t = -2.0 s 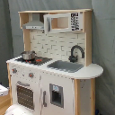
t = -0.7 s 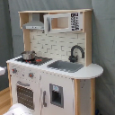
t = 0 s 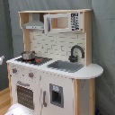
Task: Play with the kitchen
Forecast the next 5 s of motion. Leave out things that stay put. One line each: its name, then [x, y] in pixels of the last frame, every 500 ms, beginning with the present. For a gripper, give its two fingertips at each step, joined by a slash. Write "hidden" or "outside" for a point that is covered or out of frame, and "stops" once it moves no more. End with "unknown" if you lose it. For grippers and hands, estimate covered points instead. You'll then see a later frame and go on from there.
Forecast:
gripper: outside/[3, 57] outside/[1, 54] outside/[0, 52] outside outside outside outside outside/[3, 44] [4, 29]/[8, 41] [14, 25]/[18, 38] [26, 24]/[29, 38]

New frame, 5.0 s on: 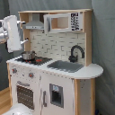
gripper: [26, 24]/[29, 38] [33, 24]/[35, 38] [36, 31]/[36, 31] [39, 29]/[39, 29] [44, 26]/[44, 26] [47, 24]/[47, 24] [50, 23]/[50, 23] [52, 24]/[52, 24] [54, 26]/[54, 26] [53, 26]/[53, 26] [51, 25]/[51, 25]

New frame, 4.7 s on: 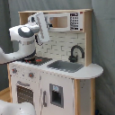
white toy microwave door: [63, 22] [63, 22] [64, 21] [65, 21] [66, 21] stops
gripper: [52, 26]/[52, 26] [51, 24]/[51, 24] [49, 24]/[49, 24] [49, 25]/[49, 25] [51, 25]/[51, 25] [48, 23]/[48, 23] [45, 18]/[49, 28] [41, 18]/[45, 28] [32, 19]/[37, 29] [24, 23]/[30, 31] [20, 29]/[27, 36]

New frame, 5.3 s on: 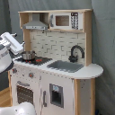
gripper: [17, 35]/[24, 41] [9, 44]/[16, 49] [7, 53]/[15, 58] [8, 59]/[15, 65] [10, 64]/[17, 71] [11, 68]/[18, 75] [9, 69]/[16, 77] [13, 71]/[20, 80] [18, 72]/[24, 81] [22, 72]/[27, 81] [24, 72]/[29, 81]

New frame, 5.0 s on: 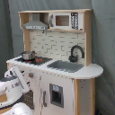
gripper: [24, 72]/[29, 81] [26, 71]/[31, 81] [27, 71]/[31, 81] [30, 71]/[34, 81] [29, 71]/[33, 80] [31, 75]/[31, 75] stops

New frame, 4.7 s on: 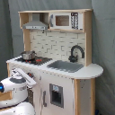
gripper: [31, 75]/[31, 75] [31, 75]/[31, 75] [31, 75]/[31, 75] [30, 75]/[34, 76] [28, 74]/[36, 77] [25, 75]/[32, 78] [20, 76]/[28, 79] [14, 75]/[21, 78] [7, 75]/[14, 78] outside/[5, 81] outside/[1, 85]

